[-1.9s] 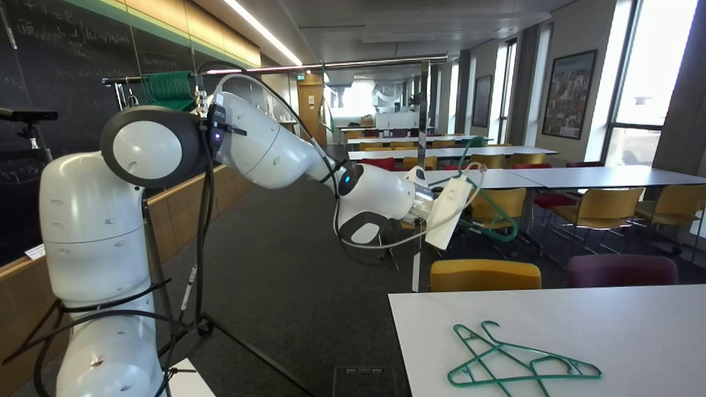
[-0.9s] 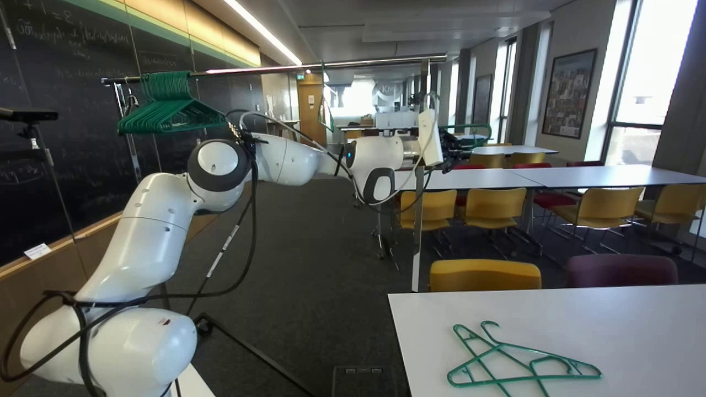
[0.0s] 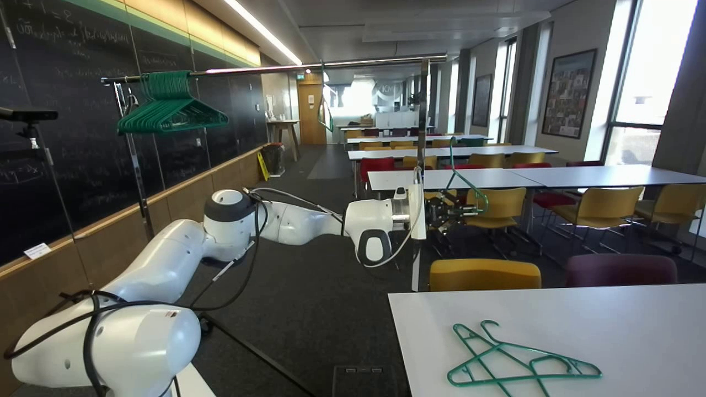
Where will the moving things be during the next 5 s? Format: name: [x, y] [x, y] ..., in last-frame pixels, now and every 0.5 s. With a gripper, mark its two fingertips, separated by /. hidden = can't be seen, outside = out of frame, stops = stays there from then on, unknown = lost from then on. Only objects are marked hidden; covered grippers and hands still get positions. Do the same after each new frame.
green plastic hanger: [455, 193] [453, 190] [429, 168] [435, 161] [460, 167] [470, 169] [438, 160] [424, 154] stops
gripper: [475, 207]/[475, 210] [471, 204]/[471, 207] [437, 183]/[437, 186] [433, 181]/[433, 185] [480, 200]/[481, 204] [471, 195]/[471, 199] [441, 184]/[441, 188] [426, 177]/[426, 180] [423, 178]/[423, 182] [422, 181]/[422, 185] [423, 185]/[423, 189]

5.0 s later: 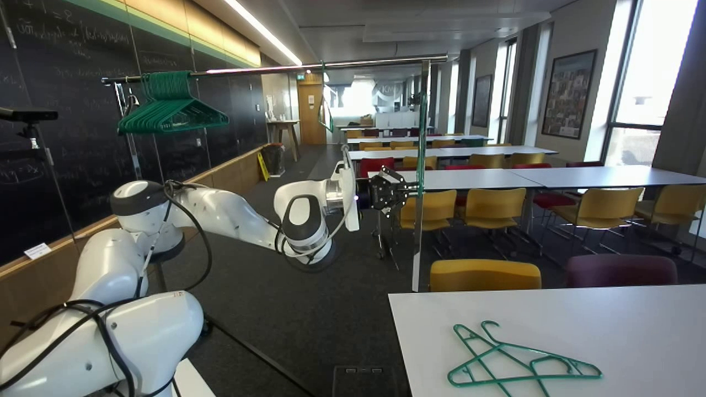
green plastic hanger: [421, 158] [420, 158] [414, 150] [402, 141] [397, 133] [396, 107] [404, 86] [413, 107] [414, 129] [411, 116] [408, 103]
gripper: [423, 185]/[423, 189] [421, 187]/[421, 191] [414, 175]/[414, 178] [404, 162]/[405, 165] [398, 152]/[399, 155] [395, 111]/[395, 114] [401, 79]/[402, 82] [412, 117]/[413, 120] [414, 138]/[414, 141] [406, 117]/[406, 120] [403, 95]/[403, 98]

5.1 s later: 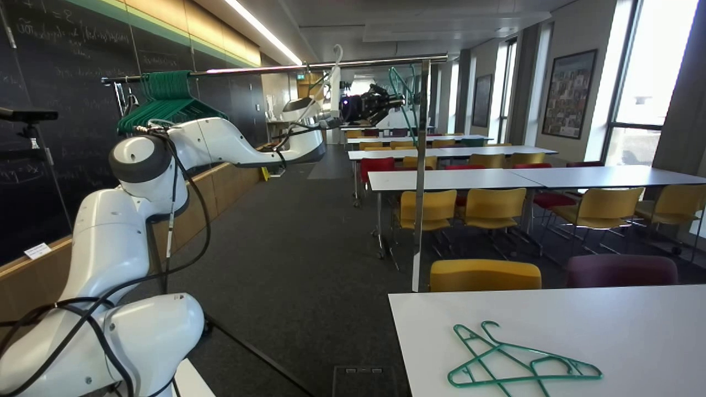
green plastic hanger: [408, 101] [408, 101] [408, 101] [410, 99] [414, 90] [416, 98] [416, 101] [417, 105] [419, 109] [423, 110] [413, 109]
green plastic hanger: [317, 100] [314, 97] [311, 94] [310, 93] [309, 90] [307, 93] [303, 98] [298, 104] [294, 107] stops
gripper: [403, 96]/[403, 98] [403, 96]/[403, 99] [398, 100]/[398, 102] [403, 96]/[403, 99] [405, 87]/[405, 90] [413, 102]/[413, 105] [428, 124]/[428, 127] [428, 130]/[427, 136] [431, 136]/[427, 157] [438, 122]/[438, 148] [423, 124]/[428, 147]

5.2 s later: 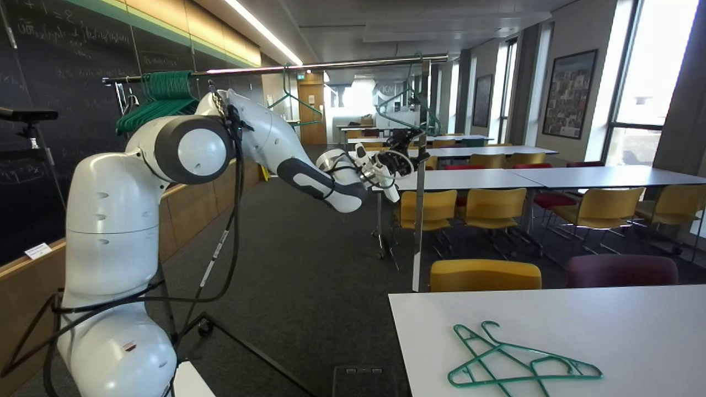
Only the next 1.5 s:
gripper: [423, 132]/[428, 154] [440, 163]/[445, 183] [459, 214]/[448, 230] [448, 226]/[428, 236]

